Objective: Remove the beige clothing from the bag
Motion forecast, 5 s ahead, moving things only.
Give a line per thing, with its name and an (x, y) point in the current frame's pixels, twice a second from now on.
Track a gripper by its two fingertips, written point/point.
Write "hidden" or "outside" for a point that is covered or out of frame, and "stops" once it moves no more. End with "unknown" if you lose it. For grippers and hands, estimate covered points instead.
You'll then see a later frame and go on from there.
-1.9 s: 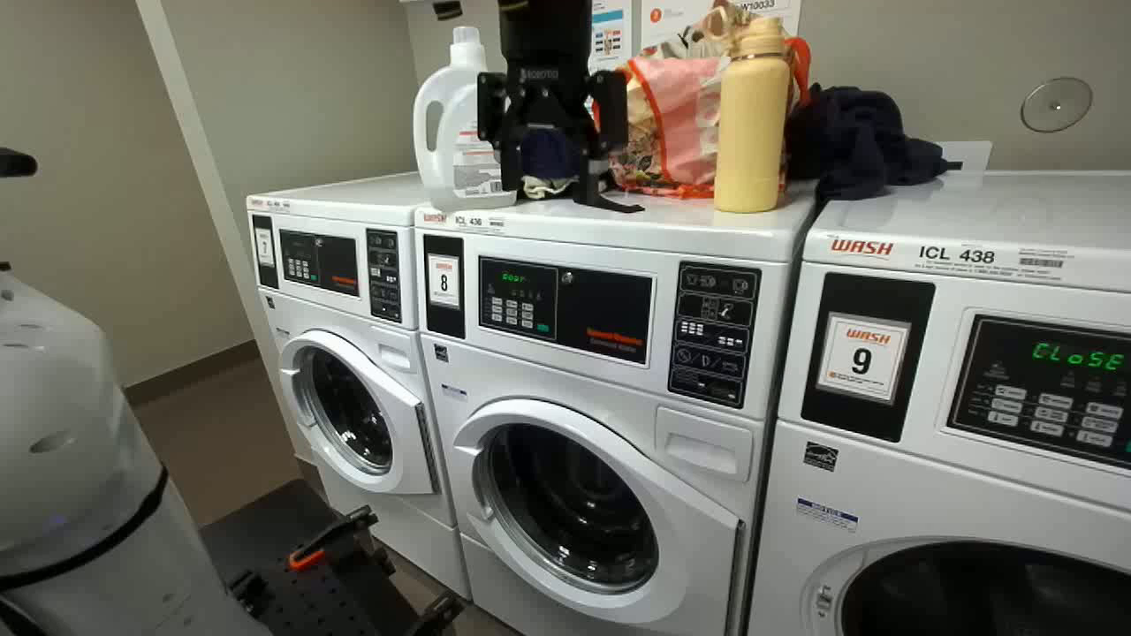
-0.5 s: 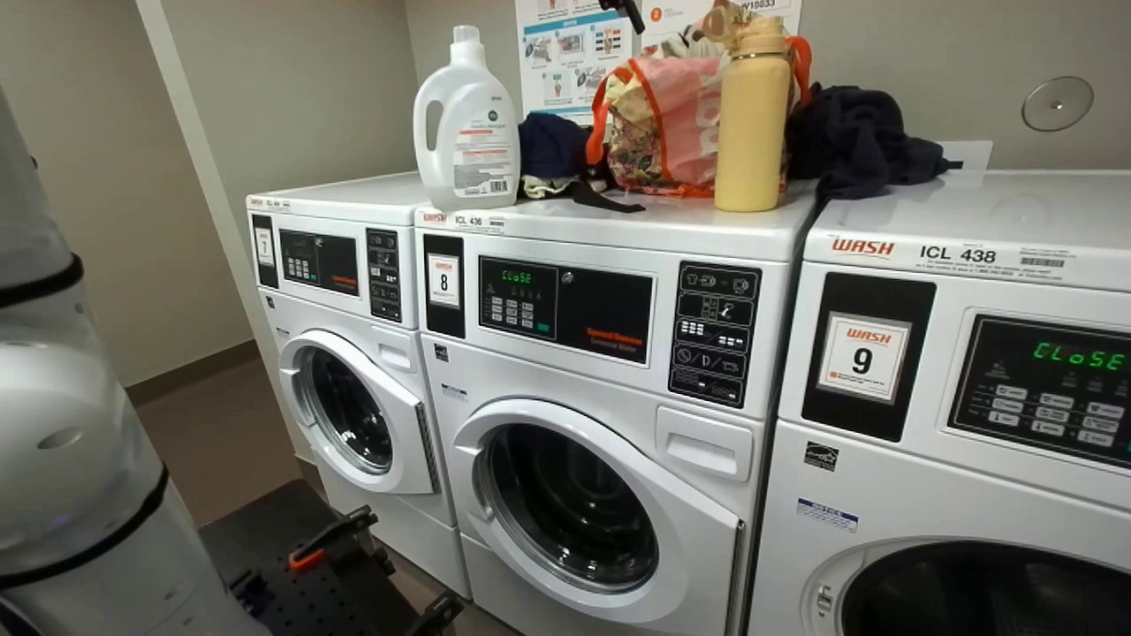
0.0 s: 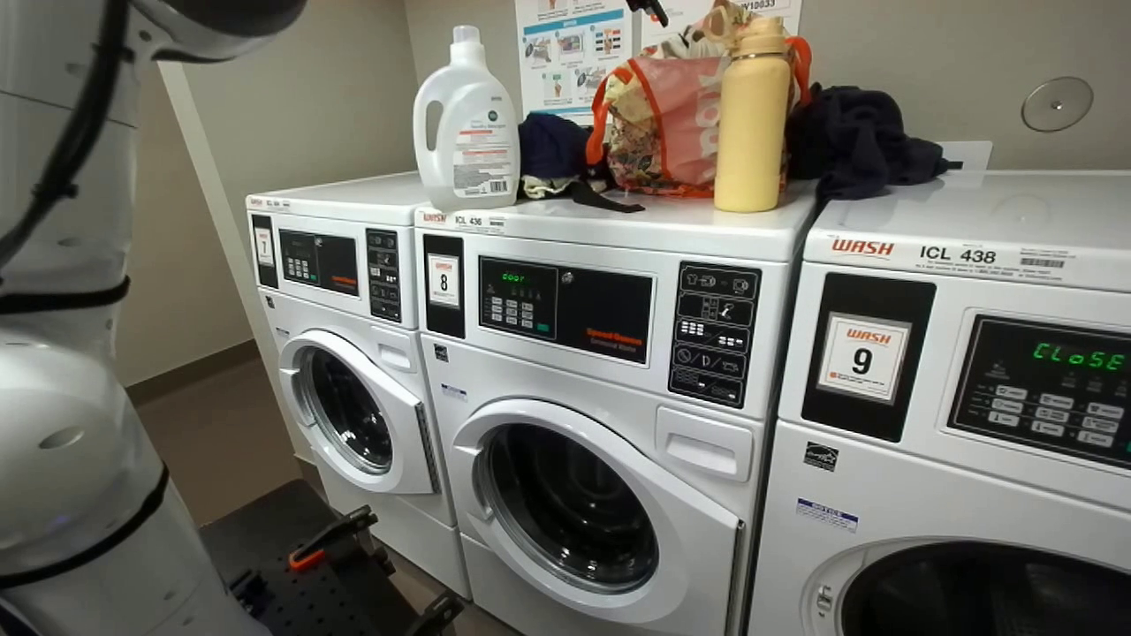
beige clothing: (677, 95) (677, 95) (677, 95) (677, 95) (677, 95) (678, 99) (679, 99) (677, 95) (672, 75) (665, 53) (657, 33)
gripper: outside/(667, 22) outside/(650, 11) (677, 20)/(632, 47) (672, 56)/(628, 78) (671, 75)/(628, 94) (668, 93)/(633, 107) (659, 106)/(649, 110) (655, 96)/(653, 97) (652, 16)/(649, 18) outside outside

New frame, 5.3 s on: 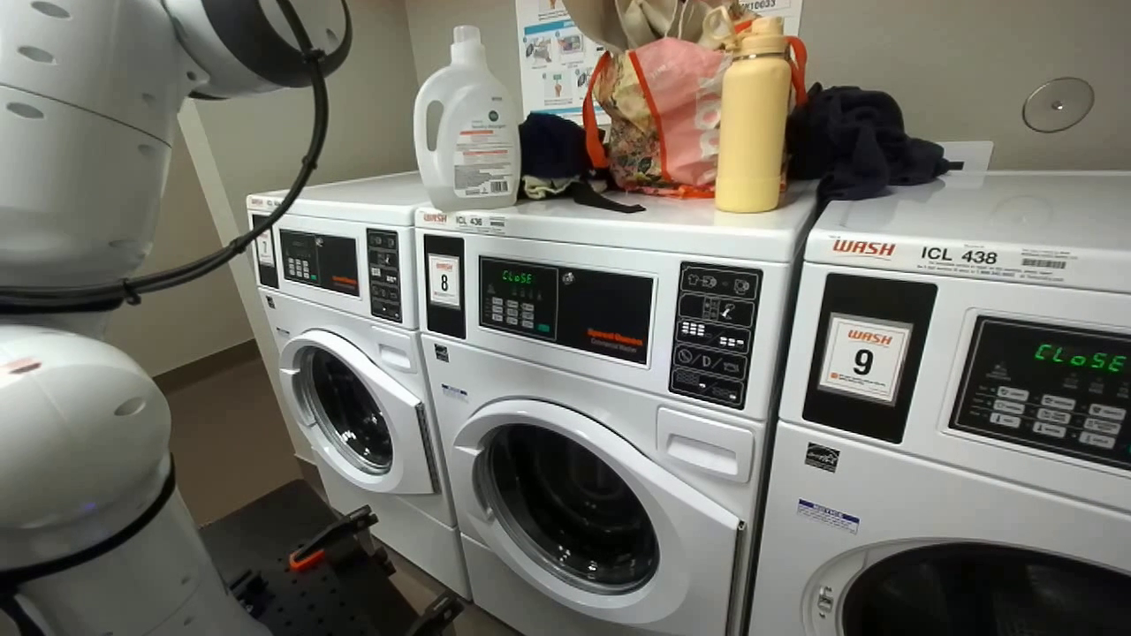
beige clothing: (652, 25) (637, 25) (609, 38) (596, 75) (593, 109) (591, 115) (589, 121) stops
gripper: outside outside outside (533, 64)/(529, 63) (567, 131)/(564, 131) (602, 123)/(581, 127) outside/(571, 22) outside/(596, 10) (649, 51)/(605, 68) (639, 78)/(613, 86) (625, 70)/(620, 72)

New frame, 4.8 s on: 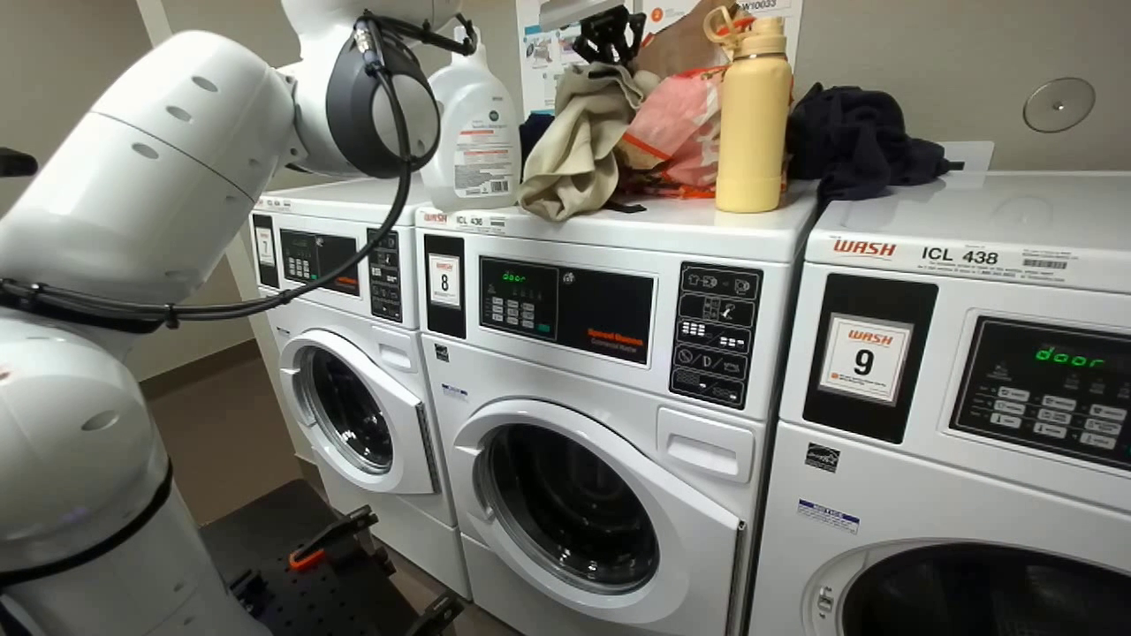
beige clothing: (585, 134) (585, 118) (581, 97) (577, 94) (569, 98) (567, 132) (570, 163) stops
gripper: (630, 79)/(619, 83) (616, 37)/(611, 38) (582, 1)/(577, 2) outside outside (536, 51)/(530, 51) (562, 120)/(557, 119) (595, 139)/(582, 140) (623, 91)/(582, 102) (630, 28)/(583, 50) (651, 57)/(606, 77)

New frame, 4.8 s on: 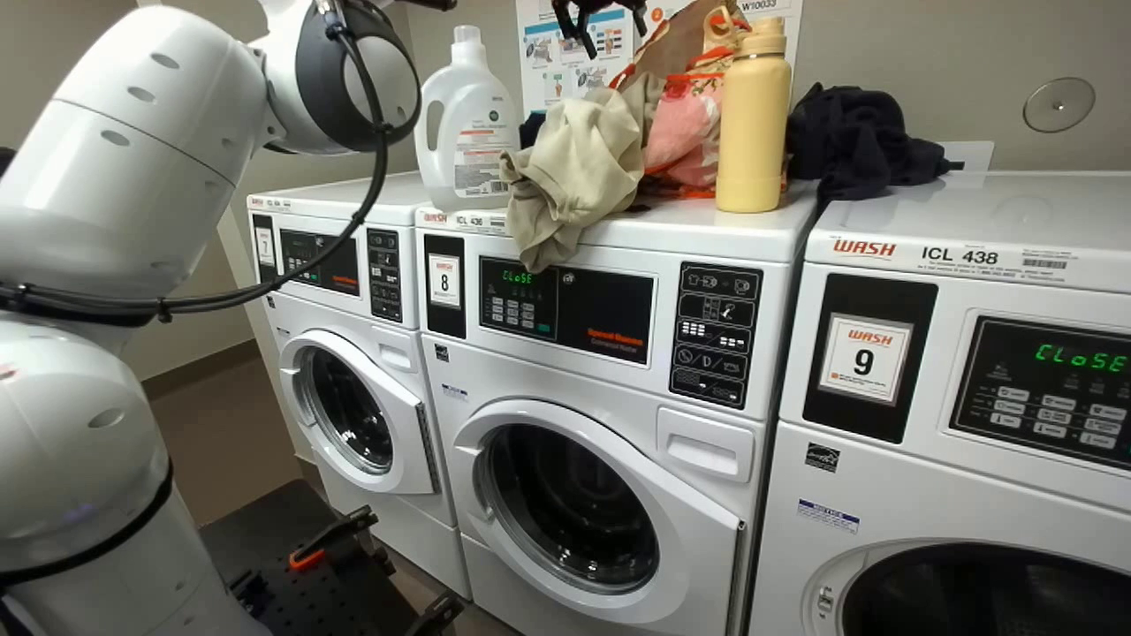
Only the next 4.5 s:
beige clothing: (574, 170) (574, 170) (574, 170) (576, 154) (578, 138) (579, 128) (575, 143) (572, 160) stops
gripper: (642, 36)/(595, 57) (659, 91)/(616, 109) (650, 106)/(629, 115) (639, 79)/(636, 80) (640, 4)/(636, 6) outside outside (598, 88)/(594, 88) (599, 125)/(584, 126) (613, 73)/(570, 82)

